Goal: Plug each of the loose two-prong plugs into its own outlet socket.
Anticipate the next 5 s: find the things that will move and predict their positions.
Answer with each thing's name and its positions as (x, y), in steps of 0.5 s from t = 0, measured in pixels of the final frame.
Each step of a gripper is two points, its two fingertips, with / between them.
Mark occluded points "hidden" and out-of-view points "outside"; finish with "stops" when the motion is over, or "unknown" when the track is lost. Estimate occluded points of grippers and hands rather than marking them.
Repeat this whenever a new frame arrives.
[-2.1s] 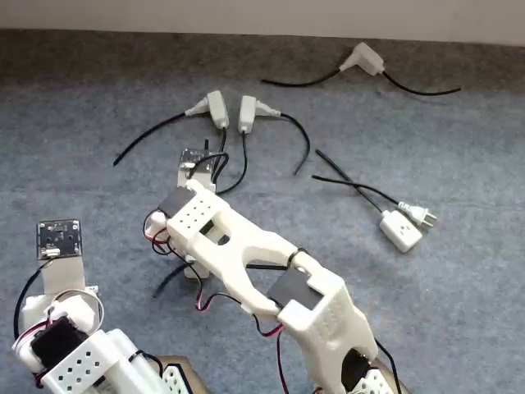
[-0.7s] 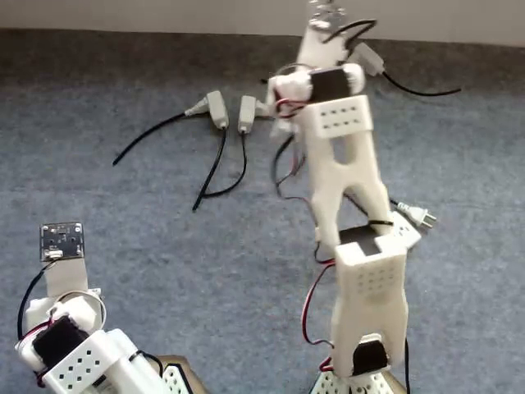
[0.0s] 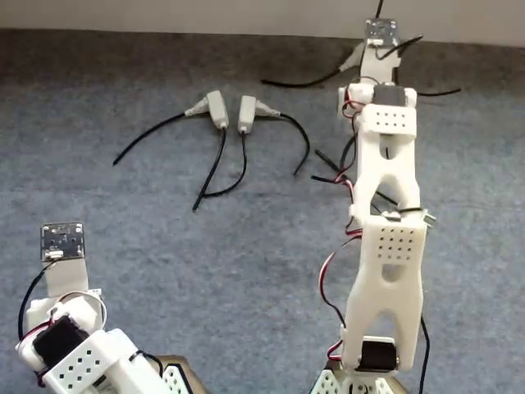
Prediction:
white outlet socket with black cord: (390, 220) (390, 220) (390, 220) (390, 220) (390, 220) (392, 220) (386, 186) (370, 155) (269, 202) (249, 212) (250, 212)
white two-prong plug with black cord: (405, 208) (405, 208) (405, 208) (405, 208) (405, 208) (408, 204) (409, 196) (409, 190) stops
right gripper: (363, 121)/(381, 123) (361, 119)/(381, 121) (392, 112)/(418, 116) (402, 124)/(431, 123) (384, 184)/(412, 172) (389, 231)/(409, 218) (379, 204)/(401, 191) (361, 175)/(383, 164) (252, 213)/(281, 209) (226, 202)/(258, 197) (252, 216)/(278, 214)

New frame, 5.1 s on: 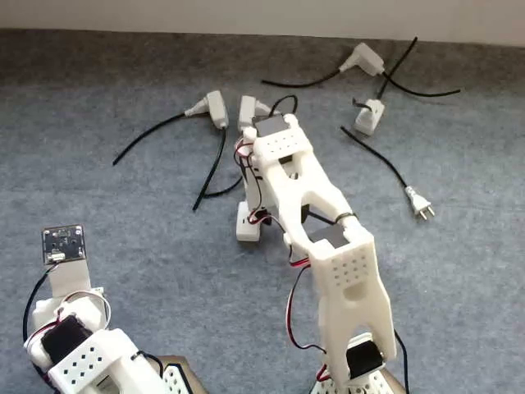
white outlet socket with black cord: (250, 212) (237, 214) (224, 217) (218, 218) stops
white two-prong plug with black cord: (409, 190) (409, 190) (409, 190) (409, 190) (409, 190) (408, 191) (407, 172) (336, 179) (219, 212) (123, 240) (115, 246)
right gripper: (258, 221)/(283, 219) (263, 192)/(289, 191) (268, 163)/(295, 162) (313, 163)/(340, 160) (385, 183)/(409, 175) (412, 200)/(428, 190) (410, 188)/(421, 178) (342, 194)/(351, 183) (230, 223)/(235, 211) (139, 247)/(141, 234) (130, 253)/(133, 238)

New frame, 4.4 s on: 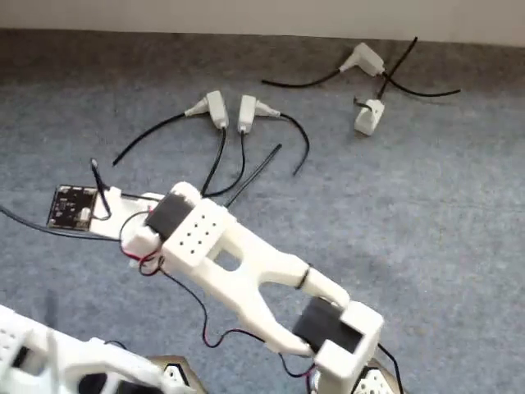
white two-prong plug with black cord: (125, 239) (117, 245) (109, 250) (114, 250) (114, 250) (114, 250) (114, 250) (114, 250) (114, 250) (117, 251) (119, 251)
left gripper: outside outside outside outside (48, 226)/(31, 204) (82, 222)/(69, 200) (105, 224)/(93, 202) (91, 248)/(79, 225) (117, 259)/(107, 235) (128, 262)/(120, 239) (122, 255)/(115, 234)
right gripper: (141, 246)/(143, 233) (132, 252)/(135, 237) (122, 258)/(126, 240) (178, 168)/(193, 151) (361, 149)/(383, 144) (404, 195)/(425, 191) (437, 239)/(456, 236) (428, 271)/(446, 268) (424, 279)/(442, 276) (422, 281)/(440, 278) (418, 282)/(436, 279)

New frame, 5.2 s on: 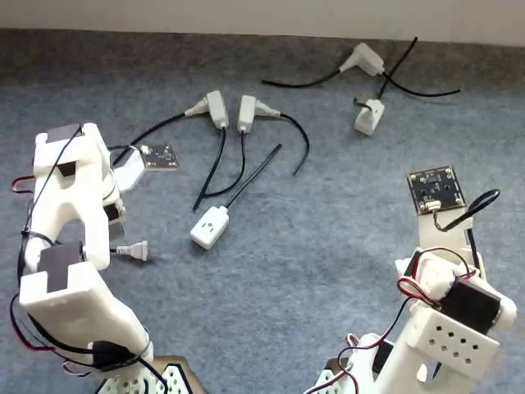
white two-prong plug with black cord: (120, 250) (120, 250) (120, 250) (120, 249) (123, 257) (123, 256) (124, 259) (124, 259) (125, 258) (120, 254) (108, 259)
left gripper: (116, 250)/(109, 230) (123, 253)/(117, 236) (130, 256)/(126, 242) (131, 255)/(126, 242) (132, 263)/(128, 249) (126, 248)/(120, 233) (118, 247)/(108, 218) (138, 278)/(125, 245) (137, 268)/(130, 248) (131, 258)/(127, 247) (121, 260)/(117, 249)

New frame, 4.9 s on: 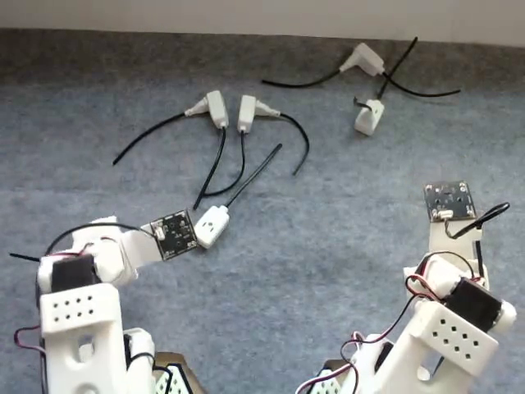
white two-prong plug with black cord: (108, 259) hidden hidden hidden (143, 253) (146, 249) (151, 248) (157, 248) (165, 250) (173, 251) (179, 252)
left gripper: (120, 263)/(116, 251) (124, 249)/(117, 242) (128, 243)/(118, 238) (134, 256)/(123, 254) (149, 247)/(138, 245) (153, 243)/(141, 241) (158, 241)/(146, 239) (164, 241)/(153, 239) (173, 244)/(162, 241) (182, 246)/(170, 242) (189, 246)/(178, 242)
right gripper: (422, 288)/(440, 286) (396, 286)/(414, 286) (373, 286)/(390, 288) (363, 295)/(380, 296) (361, 296)/(378, 297) stops

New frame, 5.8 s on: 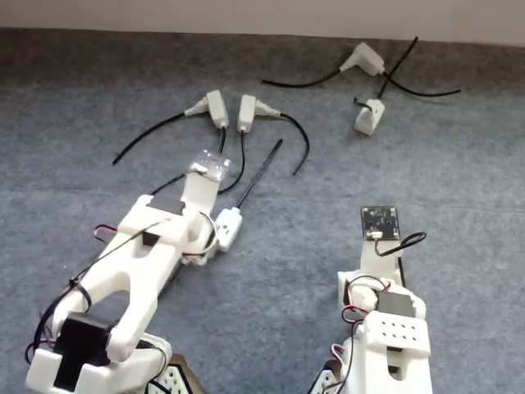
white outlet socket with black cord: (232, 218) (238, 219) (239, 217) (241, 214) (240, 214) (240, 214) (240, 214) (244, 207) (263, 195) (281, 193) (281, 193)
white two-prong plug with black cord: (190, 252) (201, 266) (201, 260) (183, 238) (142, 207) (114, 188) (97, 185) (86, 186) stops
left gripper: (201, 246)/(190, 241) (212, 258)/(201, 253) (211, 252)/(201, 247) (192, 230)/(180, 225) (151, 200)/(137, 199) (123, 185)/(109, 189) (100, 177)/(87, 186) (86, 178)/(75, 190) stops
right gripper: (358, 296)/(376, 297) (358, 296)/(376, 297) (358, 296)/(376, 297) (358, 296)/(376, 297) (356, 296)/(374, 296) (332, 290)/(348, 286) (277, 273)/(292, 264) (241, 247)/(254, 237) (277, 231)/(291, 224) (307, 231)/(321, 224) (267, 226)/(281, 215)

